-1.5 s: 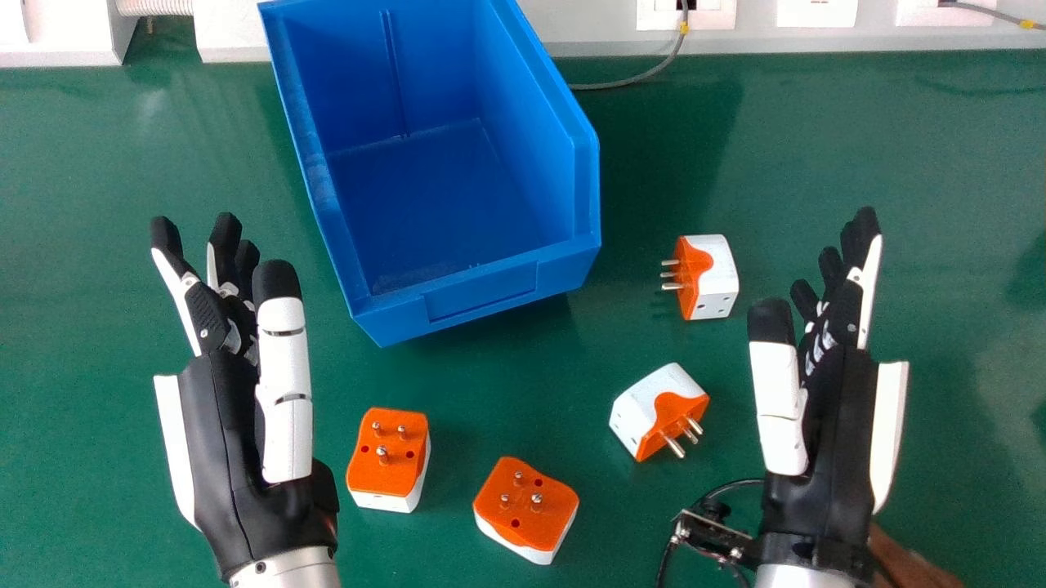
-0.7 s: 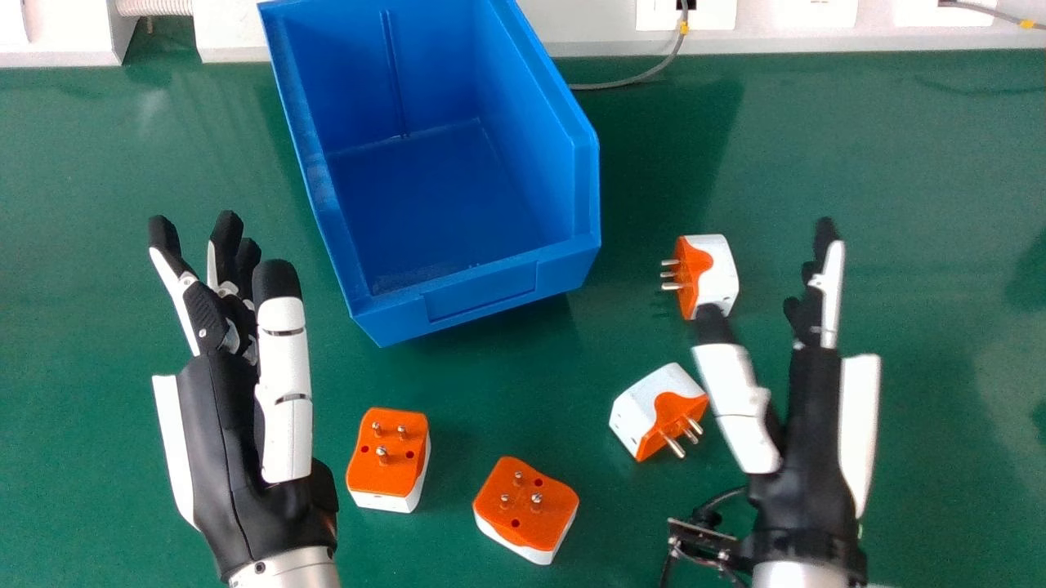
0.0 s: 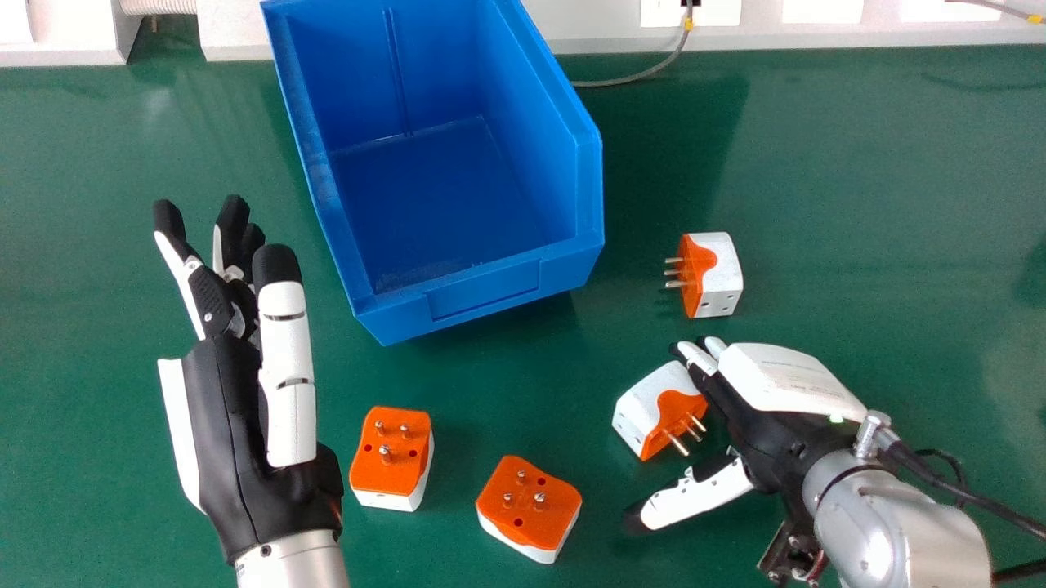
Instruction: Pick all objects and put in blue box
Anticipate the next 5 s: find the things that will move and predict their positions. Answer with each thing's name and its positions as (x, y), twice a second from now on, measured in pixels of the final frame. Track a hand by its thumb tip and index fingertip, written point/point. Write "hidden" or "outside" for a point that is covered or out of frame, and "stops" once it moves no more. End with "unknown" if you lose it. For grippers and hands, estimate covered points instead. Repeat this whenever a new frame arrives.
orange and white plug adapter: (659, 412) (657, 413) (655, 415) (654, 414) (636, 350) (516, 199) (476, 154) (476, 162) (476, 172) (476, 181) (476, 181)
left robot hand: (275, 253)/(165, 207) (277, 254)/(164, 209) (279, 255)/(163, 211) (277, 257)/(163, 213) (276, 258)/(163, 214) (286, 256)/(165, 215) (287, 247)/(165, 205) (282, 234)/(165, 190) (282, 231)/(166, 184) (288, 247)/(171, 201) (289, 248)/(174, 201)
right robot hand: (631, 519)/(675, 348) (621, 494)/(651, 360) (611, 470)/(629, 371) (609, 467)/(629, 368) (582, 407)/(621, 296) (458, 281)/(487, 144) (414, 228)/(442, 67) (411, 212)/(440, 28) (439, 186)/(489, 0) (552, 172)/(652, 0) (637, 261)/(707, 31)

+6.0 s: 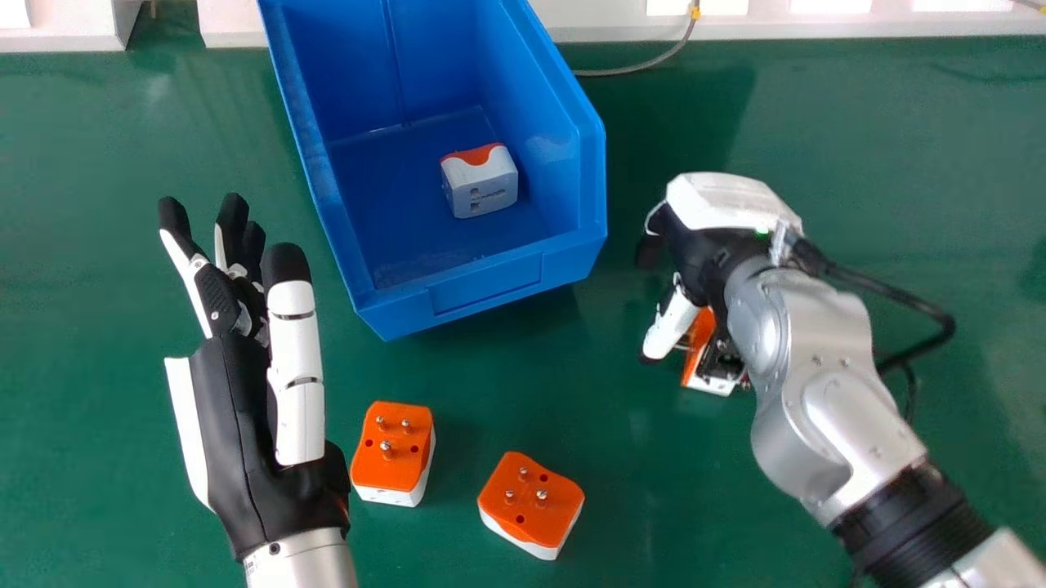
orange and white plug adapter: (716, 351) (711, 353) (711, 353) (711, 353) (711, 353) (708, 358) (729, 343) (716, 348) (696, 296) (642, 140) (507, 160)
right robot hand: (647, 356)/(644, 256) (626, 315)/(642, 243) (656, 326)/(683, 185) (685, 338)/(724, 128) (682, 389)/(722, 188) (668, 443)/(686, 274) (682, 384)/(698, 258) (664, 387)/(682, 271) (638, 342)/(661, 228) (567, 206)/(610, 73) (454, 228)/(462, 107)

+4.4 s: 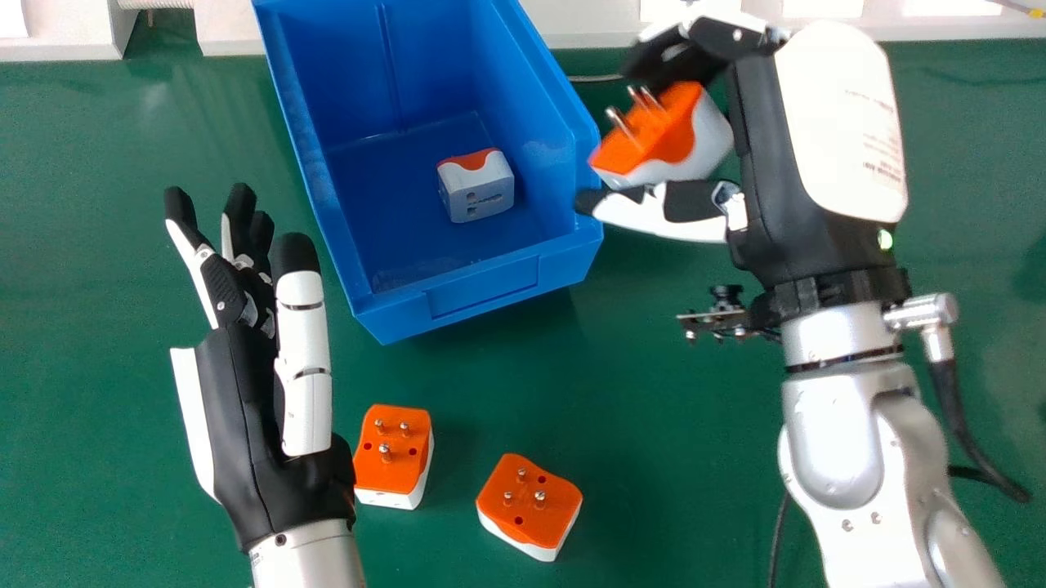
orange and white plug adapter: (476, 181) hidden hidden (480, 173) (477, 173) (477, 173) (473, 178) (454, 185) (449, 186) (459, 178) (461, 173)
orange and white plug adapter: (660, 137) (525, 157) (434, 187) (404, 194) (387, 163) (387, 163) (384, 168) (367, 177) (363, 178) (371, 170) (374, 164)
orange and white plug adapter: (528, 508) (528, 508) (528, 508) (528, 508) (528, 508) (528, 508) (523, 499) (503, 481) (501, 477) (505, 362) (487, 287)
right robot hand: (582, 203)/(629, 69) (469, 225)/(482, 103) (412, 242)/(390, 77) (415, 288)/(397, 26) (419, 378)/(445, 37) (474, 515)/(470, 270) (514, 581)/(475, 400) (511, 563)/(463, 415) (501, 546)/(474, 424) (479, 429)/(476, 306) (456, 347)/(451, 233)

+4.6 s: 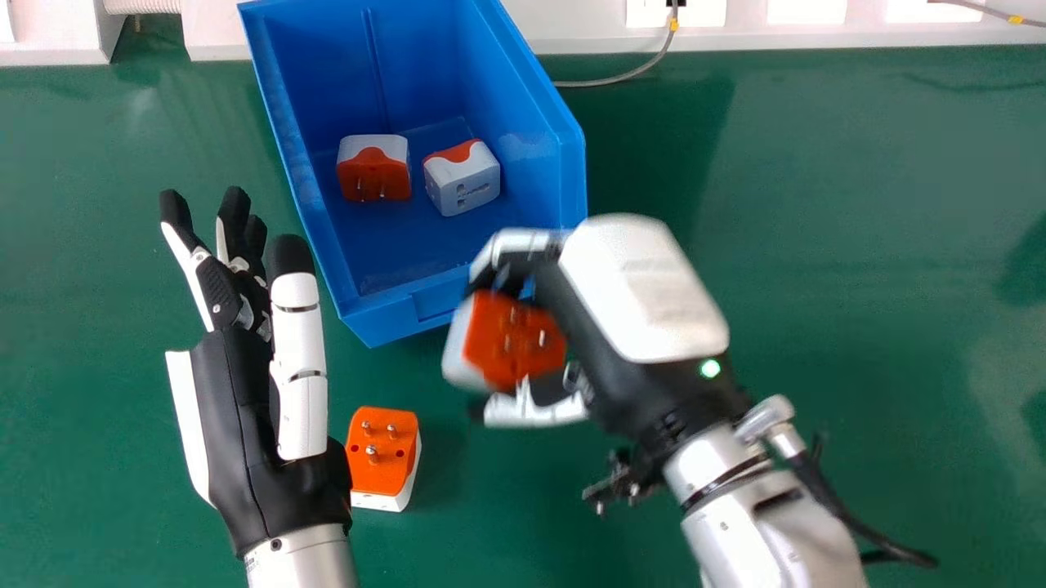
orange and white plug adapter: (461, 176) (461, 172) (461, 168) (455, 153) (449, 135) (454, 137) (454, 137) (454, 137) (447, 139) stops
orange and white plug adapter: (505, 345) (484, 278) (463, 211) (445, 194) (435, 208) (440, 211) (436, 211) stops
orange and white plug adapter: (381, 459) (382, 457) (384, 455) (384, 454) (386, 454) (383, 458) (345, 474) (335, 487) (326, 496) (357, 424) (416, 301)
left robot hand: (288, 242)/(172, 196) (284, 239)/(168, 194) (279, 236)/(165, 192) (285, 237)/(168, 193) (293, 237)/(174, 192) (262, 233)/(147, 190) (150, 238)/(33, 218) (107, 236)/(9, 247) (91, 234)/(0, 260) (98, 230)/(0, 250) (109, 223)/(0, 231)
right robot hand: (476, 412)/(476, 287) (453, 337)/(447, 225) (431, 262)/(418, 162) (406, 270)/(401, 92) (402, 375)/(392, 109) (472, 586)/(372, 424) (448, 586)/(320, 440) (408, 586)/(263, 457) (379, 586)/(250, 484) (381, 511)/(293, 411) (400, 382)/(353, 266)

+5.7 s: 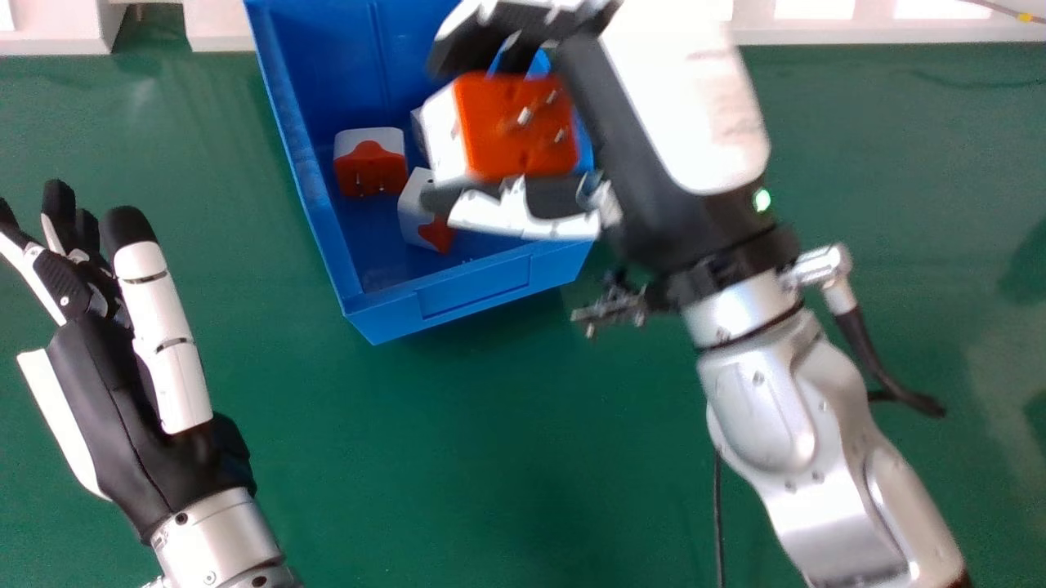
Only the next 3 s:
orange and white plug adapter: (431, 209) (431, 204) (438, 193) (439, 181) stops
orange and white plug adapter: (499, 129) (479, 80) (467, 222) (464, 224) (461, 225) stops
left robot hand: (124, 214)/(0, 204) (136, 203)/(7, 181) (159, 203)/(28, 178) (168, 217)/(39, 192) (177, 232)/(51, 206) (180, 232)/(56, 207) (185, 232)/(60, 207)
right robot hand: (427, 201)/(438, 64) (418, 144)/(431, 20) (441, 260)/(404, 147) (554, 219)/(620, 73) (667, 178)/(837, 0) (777, 250)/(861, 132) (794, 284)/(860, 175)

